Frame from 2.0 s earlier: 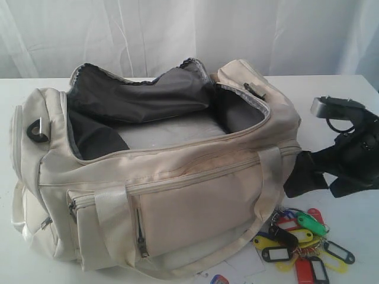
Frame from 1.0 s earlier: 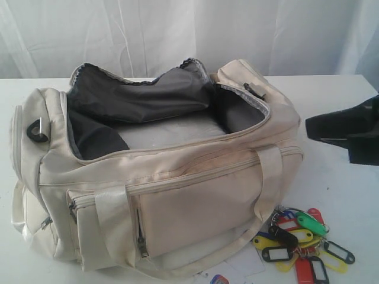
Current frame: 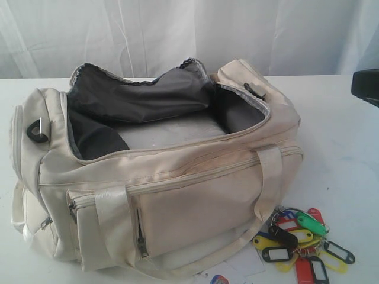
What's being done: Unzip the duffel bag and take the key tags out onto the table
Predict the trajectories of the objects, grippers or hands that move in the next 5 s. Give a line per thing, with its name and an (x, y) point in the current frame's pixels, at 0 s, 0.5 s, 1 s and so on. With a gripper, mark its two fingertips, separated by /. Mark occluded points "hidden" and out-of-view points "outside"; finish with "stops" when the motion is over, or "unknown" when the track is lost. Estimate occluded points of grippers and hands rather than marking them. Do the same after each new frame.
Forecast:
robot's right gripper: (356, 83)/(357, 83) (356, 83)/(357, 83) (356, 84)/(357, 84) (356, 84)/(356, 84) (356, 84)/(356, 84) (356, 84)/(356, 84) (346, 89)/(346, 89) outside outside outside outside

